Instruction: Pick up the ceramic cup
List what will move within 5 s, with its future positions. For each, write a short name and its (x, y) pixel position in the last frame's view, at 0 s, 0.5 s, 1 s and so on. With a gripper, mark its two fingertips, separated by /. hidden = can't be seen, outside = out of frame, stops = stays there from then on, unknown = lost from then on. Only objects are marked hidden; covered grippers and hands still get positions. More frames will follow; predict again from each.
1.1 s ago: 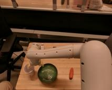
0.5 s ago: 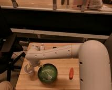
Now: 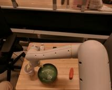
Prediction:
white ceramic cup: (29, 70) (29, 70) (29, 70) (29, 70) (29, 70) (30, 70) (31, 69) (31, 68) (31, 68) (31, 67) (31, 66)
robot's right gripper: (42, 68)/(29, 71) (42, 68)/(29, 71) (42, 68)/(29, 71) (42, 68)/(30, 71) (41, 69)/(31, 71) (38, 70)/(34, 71) (37, 69)/(35, 69) (37, 68)/(36, 68) (37, 67)/(36, 67) (37, 66)/(36, 67) (37, 66)/(36, 66)

